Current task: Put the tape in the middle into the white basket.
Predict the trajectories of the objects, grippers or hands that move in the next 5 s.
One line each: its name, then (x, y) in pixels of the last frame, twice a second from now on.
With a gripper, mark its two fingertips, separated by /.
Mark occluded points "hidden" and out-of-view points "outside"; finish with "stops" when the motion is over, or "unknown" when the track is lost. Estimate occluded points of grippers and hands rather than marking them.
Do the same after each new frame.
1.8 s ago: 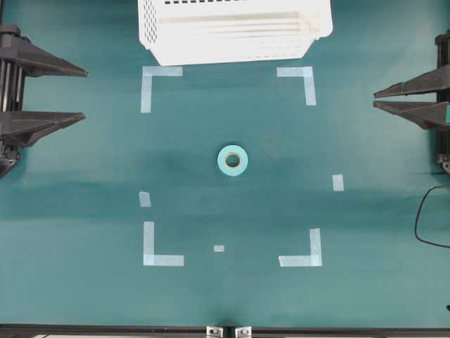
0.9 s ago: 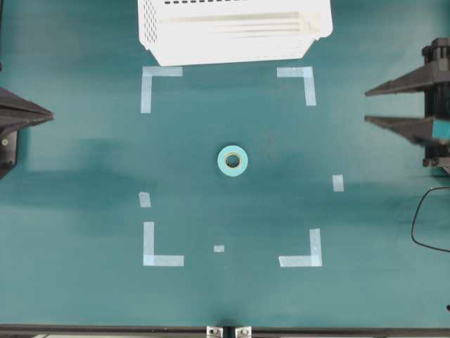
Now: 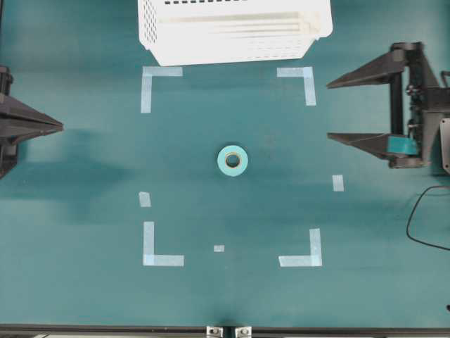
robot's right gripper: (336, 142)/(333, 82) (296, 146)/(296, 91) (266, 155)/(268, 105) (254, 165)/(257, 117) (248, 170)/(252, 124) (243, 174)/(247, 130) (238, 179)/(242, 135) (234, 179)/(238, 136) (233, 181)/(237, 138) stops

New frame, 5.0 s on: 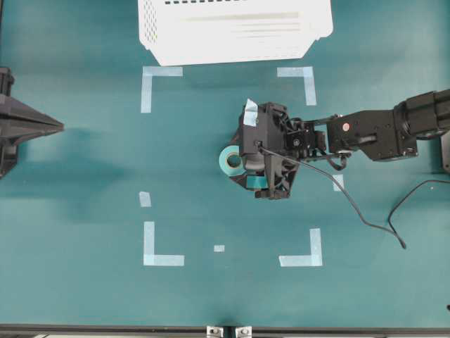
teal tape roll: (233, 161) (233, 161) (233, 161) (234, 158) (238, 151) (243, 137) (252, 95) (268, 29) (280, 0) (279, 7) (274, 35)
robot's right gripper: (230, 183)/(234, 139) (232, 183)/(236, 140) (232, 183)/(236, 141) (231, 175)/(233, 145) (235, 168)/(238, 135) (244, 158)/(246, 123) (245, 116)/(252, 82) (262, 34)/(277, 5) (271, 7)/outside (271, 6)/outside (270, 15)/outside

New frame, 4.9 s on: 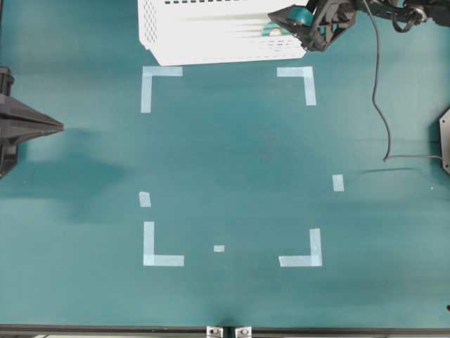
robot's right gripper: (270, 15)/outside (265, 42)/outside (287, 127)/(293, 76) (336, 128)/(339, 75) (391, 143)/(390, 90) (395, 152)/(394, 103) (394, 156)/(392, 108) (395, 160)/(391, 111) stops

